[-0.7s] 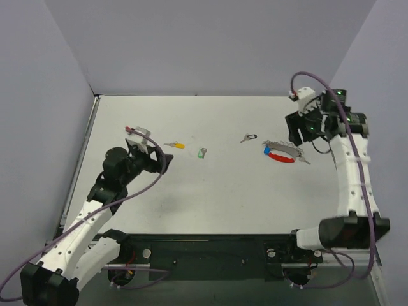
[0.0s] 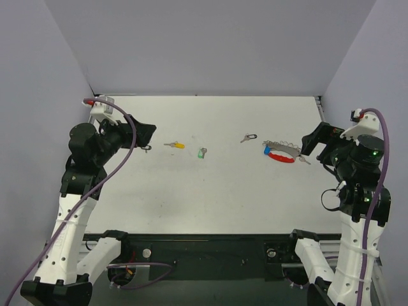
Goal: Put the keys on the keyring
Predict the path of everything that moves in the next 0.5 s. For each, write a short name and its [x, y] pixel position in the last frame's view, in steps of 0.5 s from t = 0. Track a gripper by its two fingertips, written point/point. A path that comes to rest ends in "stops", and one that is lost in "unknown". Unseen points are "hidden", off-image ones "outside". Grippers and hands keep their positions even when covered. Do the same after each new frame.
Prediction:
robot's left gripper: [136, 125]/[154, 126] [133, 133]/[152, 135]

